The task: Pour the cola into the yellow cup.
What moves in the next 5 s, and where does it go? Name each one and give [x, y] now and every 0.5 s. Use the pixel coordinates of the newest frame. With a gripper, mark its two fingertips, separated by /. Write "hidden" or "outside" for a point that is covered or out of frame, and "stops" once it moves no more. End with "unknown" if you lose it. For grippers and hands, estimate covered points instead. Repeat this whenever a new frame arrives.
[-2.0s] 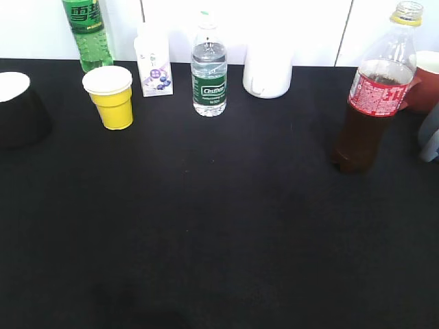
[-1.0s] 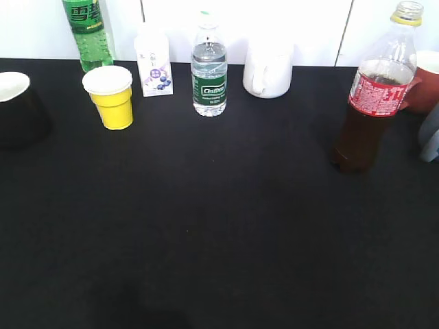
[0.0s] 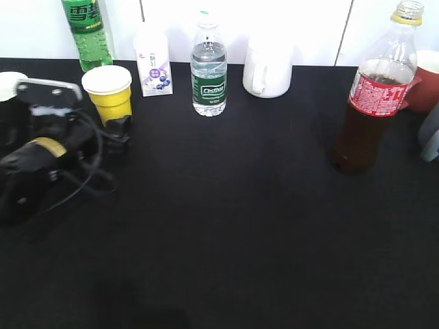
yellow paper cup: [109, 97] [106, 97] [126, 106] [142, 118] [143, 120] [143, 120] [143, 120] [143, 119] [143, 119] [223, 115] [268, 134]
cola bottle with red label: [376, 95] [376, 95] [376, 95] [376, 95] [376, 95] [376, 94] [377, 94] [377, 93] [378, 93] [397, 56] [390, 47]
robot's left gripper: [90, 118]/[127, 122] [110, 109]/[133, 110] [137, 114]/[157, 124] [161, 128]/[178, 144] [164, 131]/[180, 148] [164, 131]/[180, 148] [164, 131]/[180, 147] [164, 130]/[180, 146] [164, 130]/[180, 146] [232, 130]/[250, 152] [277, 149]/[297, 173]
robot's right gripper: outside outside outside outside outside [383, 149]/[422, 142] [357, 135]/[392, 127] [341, 118]/[372, 110] [344, 117]/[368, 111] [365, 83]/[393, 63] [374, 64]/[396, 29]

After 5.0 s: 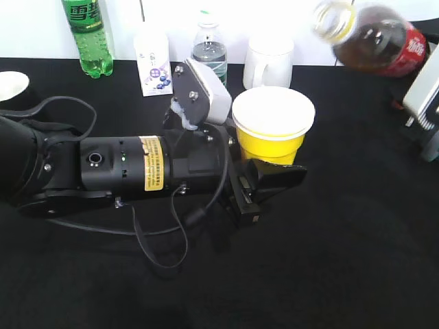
yellow paper cup: [272, 136] [274, 139] [274, 139] [274, 140] [274, 141] [270, 138] [234, 120] [132, 95] [113, 112] [114, 120] [111, 125]
cola bottle with red label: [390, 47] [383, 57] [382, 53] [381, 48] [386, 41] [393, 32] [401, 24] [401, 22] [403, 21] [404, 23] [399, 40]
robot's left gripper: [277, 150]/[297, 174] [279, 153]/[299, 178] [279, 153]/[299, 178] [280, 153]/[299, 179] [279, 154]/[299, 180] [279, 155]/[298, 180] [241, 129]/[260, 149] [136, 108]/[155, 117] [122, 126]/[143, 134] [121, 133]/[143, 141] [90, 150]/[121, 158]
robot's right gripper: [374, 64]/[396, 29] [380, 62]/[395, 25] [380, 45]/[395, 7] [385, 43]/[399, 6] [386, 42]/[400, 5] [365, 52]/[391, 23] [366, 42]/[390, 33] [366, 40]/[390, 32] [368, 40]/[392, 31] [368, 40]/[393, 32] [369, 56]/[393, 52]

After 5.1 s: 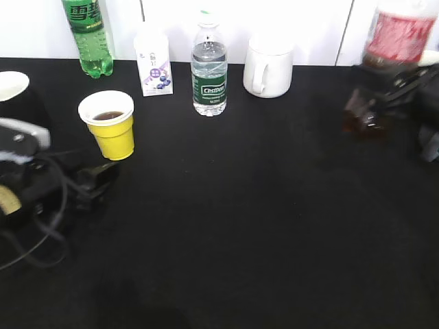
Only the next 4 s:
cola bottle with red label: [396, 47] [339, 70] [326, 78] [327, 82] stops
robot's left gripper: [81, 159]/[113, 168] [63, 126]/[97, 139] [57, 116]/[92, 132] [54, 145]/[88, 158] outside outside outside outside outside
robot's right gripper: [359, 72]/[382, 69] [297, 100]/[316, 93] [296, 105]/[326, 96] [319, 141]/[353, 131] [400, 104]/outside outside outside outside outside

